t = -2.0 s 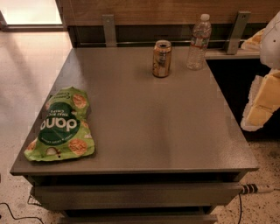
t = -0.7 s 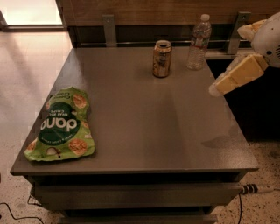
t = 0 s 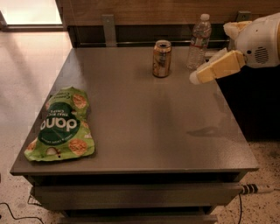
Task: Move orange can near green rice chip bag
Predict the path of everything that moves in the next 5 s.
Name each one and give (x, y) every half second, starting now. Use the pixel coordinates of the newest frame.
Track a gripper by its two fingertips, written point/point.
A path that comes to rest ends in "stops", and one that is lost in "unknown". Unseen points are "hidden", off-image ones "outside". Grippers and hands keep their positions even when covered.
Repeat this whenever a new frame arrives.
orange can: (162, 59) (162, 59) (162, 59) (162, 59) (162, 59) (162, 59) (162, 59) (162, 59) (161, 59) (156, 60) (154, 61)
robot gripper: (193, 79)/(225, 27) (188, 78)/(221, 28) (177, 74)/(211, 29) (164, 70)/(198, 31) (158, 68)/(192, 35) (154, 67)/(188, 39) (150, 67)/(183, 42) (148, 67)/(181, 44) (147, 60)/(167, 46) (148, 58)/(158, 49) (147, 58)/(156, 49)

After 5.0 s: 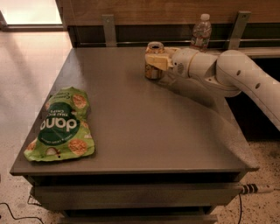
orange can: (154, 61) (155, 58) (150, 58) (142, 59) (131, 68) (123, 95) (122, 124) (124, 139) (123, 135) (123, 131) (122, 126)
robot gripper: (147, 58)/(156, 49) (147, 55)/(157, 46) (141, 56)/(151, 45) (132, 58)/(142, 45) (120, 67)/(131, 52) (111, 97)/(127, 77) (110, 129)/(128, 105) (112, 146)/(130, 119) (113, 142)/(130, 117) (113, 138)/(130, 114) (113, 132)/(129, 109)

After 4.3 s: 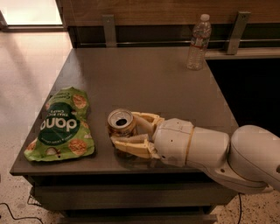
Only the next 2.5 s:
orange can: (123, 133) (122, 128) (122, 123) (121, 119) stops
robot gripper: (113, 140)/(130, 115) (113, 134)/(130, 110) (113, 129)/(129, 106) (112, 124)/(128, 102) (112, 123)/(128, 101) (111, 122)/(127, 101)

